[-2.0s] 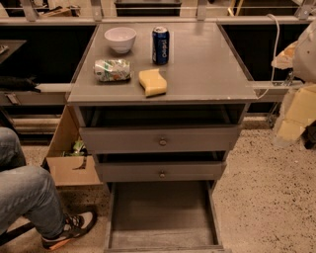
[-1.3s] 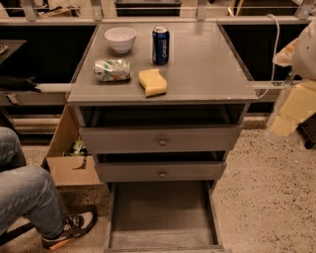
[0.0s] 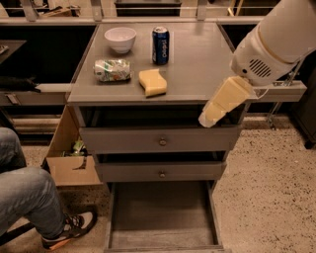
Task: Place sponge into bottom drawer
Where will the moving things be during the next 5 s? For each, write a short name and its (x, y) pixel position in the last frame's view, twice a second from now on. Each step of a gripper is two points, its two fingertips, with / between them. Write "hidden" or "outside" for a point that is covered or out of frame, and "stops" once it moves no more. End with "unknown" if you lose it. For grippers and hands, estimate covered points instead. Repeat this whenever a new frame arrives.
yellow sponge: (153, 83) (153, 83) (153, 83) (153, 83) (153, 83) (153, 83) (153, 83) (153, 82) (152, 82) (151, 78) (153, 68)
robot gripper with yellow fingers: (205, 123)/(232, 65) (189, 118)/(214, 66) (174, 112)/(196, 67) (162, 108)/(182, 67) (157, 107)/(177, 66) (150, 105)/(166, 69) (146, 103)/(160, 71) (145, 100)/(159, 72) (146, 97)/(157, 76) (147, 93)/(155, 77) (150, 83)/(158, 69)

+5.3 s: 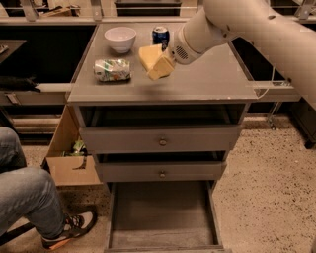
yellow sponge: (155, 61) (156, 64) (170, 83) (187, 97) (194, 112) (209, 152) (211, 194) (203, 204) (195, 214) (187, 222) (181, 226)
robot gripper with yellow fingers: (152, 77)/(159, 64) (159, 82)/(165, 64) (178, 103)/(180, 76) (194, 118)/(195, 90) (203, 132)/(200, 102) (222, 172)/(213, 141) (226, 213)/(214, 184) (216, 222)/(206, 195) (206, 232)/(199, 205) (197, 240)/(192, 214) (190, 244)/(186, 220)

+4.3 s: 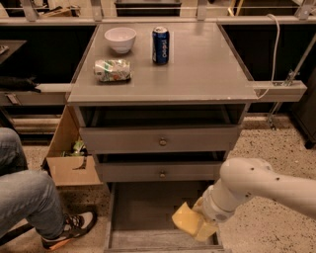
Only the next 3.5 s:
yellow sponge: (189, 220) (183, 225) (177, 229) (165, 229) (157, 231) (154, 233) (152, 232) (151, 230)
robot gripper with yellow fingers: (200, 238)/(194, 212) (192, 243)/(188, 218) (185, 247)/(182, 223) (169, 245)/(170, 226) (157, 246)/(161, 230) (154, 245)/(158, 231) (151, 243)/(157, 230) (149, 240)/(156, 228)

